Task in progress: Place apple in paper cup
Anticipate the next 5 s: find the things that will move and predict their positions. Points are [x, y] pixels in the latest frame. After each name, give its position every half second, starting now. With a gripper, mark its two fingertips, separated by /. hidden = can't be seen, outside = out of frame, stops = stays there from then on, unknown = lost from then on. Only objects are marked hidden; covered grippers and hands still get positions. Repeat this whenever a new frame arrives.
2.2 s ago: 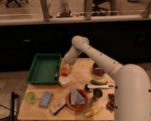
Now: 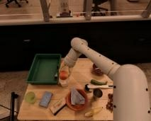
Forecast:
red apple: [63, 75] [63, 78] [64, 80] stops
robot's right gripper: [68, 77]/[57, 71] [70, 78]/[55, 70] [70, 78]/[55, 70] [70, 78]/[55, 70] [71, 77]/[56, 70] stops

